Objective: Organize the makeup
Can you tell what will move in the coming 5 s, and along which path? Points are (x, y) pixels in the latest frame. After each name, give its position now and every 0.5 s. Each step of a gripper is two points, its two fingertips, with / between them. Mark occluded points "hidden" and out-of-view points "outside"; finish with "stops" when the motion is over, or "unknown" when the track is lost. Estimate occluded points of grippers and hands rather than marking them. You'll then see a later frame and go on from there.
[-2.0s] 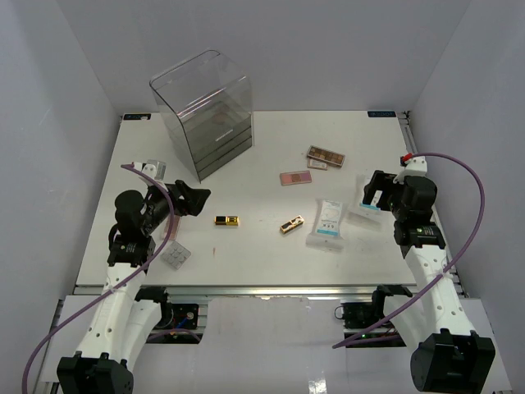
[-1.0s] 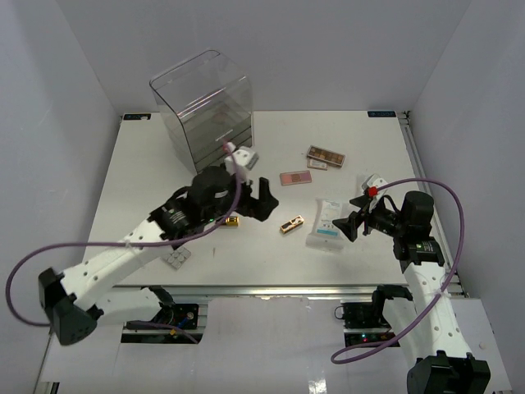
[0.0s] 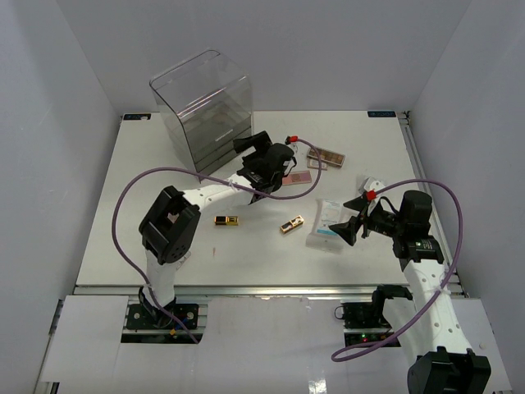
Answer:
clear hinged organizer lid: (208, 101) (208, 101) (207, 101) (207, 101) (207, 101) (208, 100) (214, 94) (214, 92) (214, 96) stops
robot's left gripper: (234, 140)/(245, 159) (220, 128)/(230, 146) (218, 128)/(227, 143) (216, 130)/(222, 139) (218, 135)/(218, 136) (223, 136)/(223, 136) (235, 126)/(235, 126) (234, 126)/(234, 126) (235, 131)/(235, 131) stops
robot's right gripper: (329, 225)/(343, 204) (329, 225)/(343, 205) (329, 225)/(342, 205) (329, 226)/(342, 205) (329, 226)/(342, 205) (328, 227)/(340, 206) (326, 220)/(337, 202) (298, 182)/(314, 172) (273, 149)/(288, 148) (251, 132)/(266, 137) (248, 125)/(259, 133)

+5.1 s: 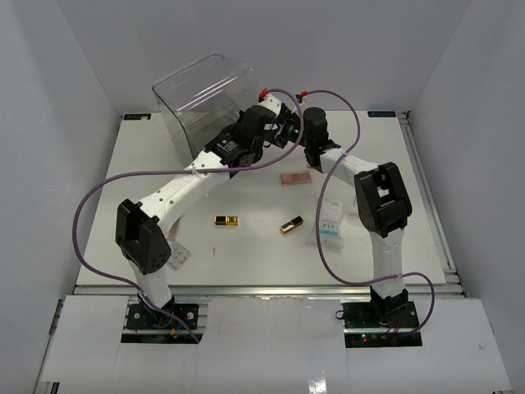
robot's left gripper: (235, 131)/(235, 131) (225, 139)/(234, 142) (205, 176)/(220, 177) (200, 194)/(217, 192) (197, 198)/(213, 195) (199, 199)/(214, 196) (200, 202)/(215, 198) (204, 193)/(221, 188) (198, 182)/(222, 176) (194, 156)/(221, 148) (192, 151)/(214, 142)
robot's right gripper: (249, 125)/(259, 135) (248, 122)/(257, 131) (240, 134)/(246, 138) (234, 134)/(240, 138) (232, 135)/(236, 139) (231, 135)/(233, 138) (231, 136)/(232, 136) (241, 132)/(241, 132) (246, 127)/(246, 127) (247, 124)/(247, 124) (249, 123)/(249, 123)

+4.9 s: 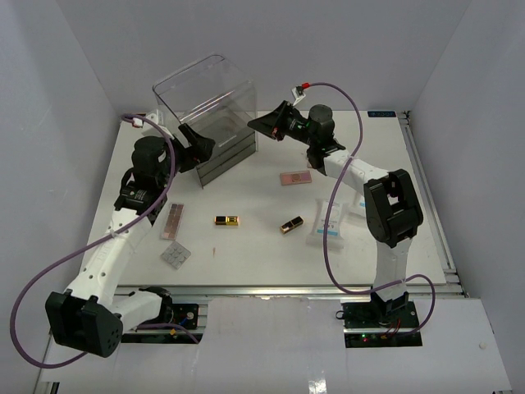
robot's left gripper: (190, 151)/(213, 141) (192, 161)/(214, 158) (193, 169)/(215, 166) (193, 170)/(214, 166) (193, 170)/(214, 166) (193, 171)/(214, 166) (196, 167)/(216, 162) (197, 165)/(218, 160) (200, 159)/(220, 154) (205, 154)/(225, 149) (210, 146)/(229, 141)
robot's right gripper: (249, 123)/(249, 123) (243, 129)/(248, 134) (232, 139)/(236, 142) (231, 137)/(234, 141) (231, 134)/(232, 137) (233, 136)/(233, 136) (241, 138)/(241, 138) (245, 135)/(245, 135) (247, 132)/(247, 132) stops

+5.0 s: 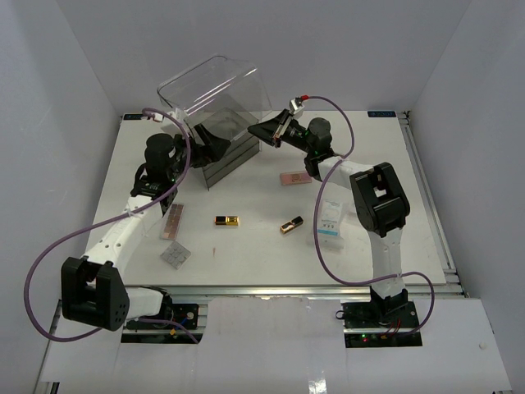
clear hinged organizer lid: (219, 98) (221, 97) (221, 94) (224, 91) (227, 88) stops
white cotton pad packet with blue label: (327, 224) (327, 224) (327, 224) (327, 224) (327, 224) (327, 224) (327, 224) (327, 224) (324, 219) (283, 172) (241, 148)
robot's left gripper: (209, 147)/(229, 142) (216, 141)/(227, 138) (212, 130)/(218, 128) (215, 125)/(218, 122) (213, 120)/(215, 117) (209, 119)/(211, 116) (209, 119)/(211, 116) (208, 118)/(210, 115) stops
robot's right gripper: (248, 128)/(248, 129) (259, 134)/(260, 139) (286, 181)/(291, 167) (310, 237)/(302, 210) (302, 241)/(290, 218) (295, 235)/(285, 217) (299, 225)/(286, 203) (338, 233)/(319, 215) (330, 224)/(323, 217) (298, 177)/(297, 173) (245, 153)/(244, 150)

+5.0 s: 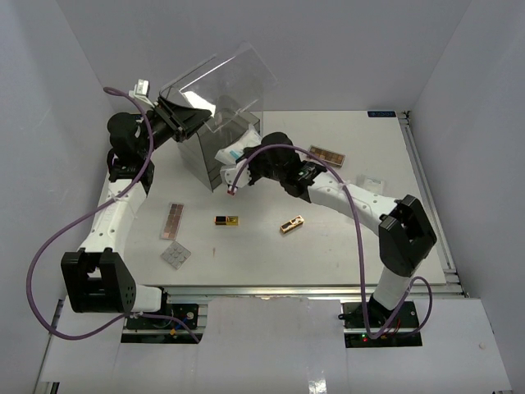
white cotton pad packet with blue label: (239, 147) (230, 125) (218, 126) (215, 137) stops
white cotton pad packet with blue label: (368, 202) (368, 202) (368, 202) (368, 202) (368, 202) (368, 202) (368, 201) (367, 192) (327, 175) (263, 154) (228, 125)
robot's right gripper: (245, 153)/(244, 150) (233, 128)/(233, 126) (220, 130)/(222, 114) (229, 149)/(230, 131) (272, 164)/(276, 140) (350, 181)/(376, 173) (368, 194)/(393, 201) (372, 194)/(375, 195) (335, 170)/(336, 170) (258, 154)/(258, 154) (233, 123)/(233, 123)

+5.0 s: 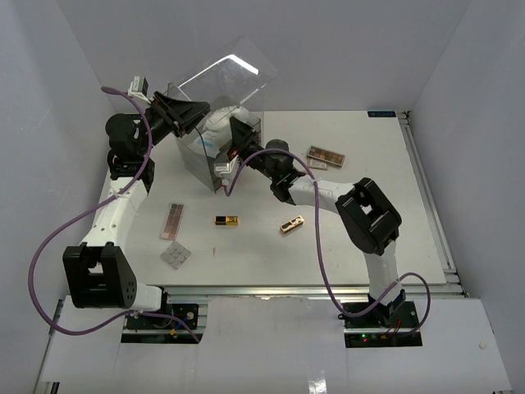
clear hinged organizer lid: (226, 82) (227, 84) (227, 85) (224, 95) (217, 110) (217, 110) (217, 110) (217, 110) (215, 109) stops
white cotton pad packet with blue label: (226, 123) (218, 129) (220, 134) (221, 136) (222, 137) (222, 137) (222, 137) (222, 137) (219, 136) stops
robot's left gripper: (209, 109)/(209, 104) (210, 111)/(209, 107) (210, 113)/(210, 108) (214, 129)/(215, 120) (210, 157)/(218, 139) (228, 188)/(243, 185) (226, 207)/(251, 212) (207, 224)/(230, 220) (202, 229)/(224, 221) (203, 234)/(223, 225) (204, 236)/(223, 225)
robot's right gripper: (230, 120)/(230, 119) (215, 116)/(211, 106) (234, 137)/(231, 123) (257, 163)/(254, 142) (269, 170)/(273, 143) (301, 176)/(307, 158) (293, 180)/(301, 176) (248, 152)/(254, 154) (240, 146)/(242, 148) (239, 149)/(240, 150) (259, 165)/(259, 166)

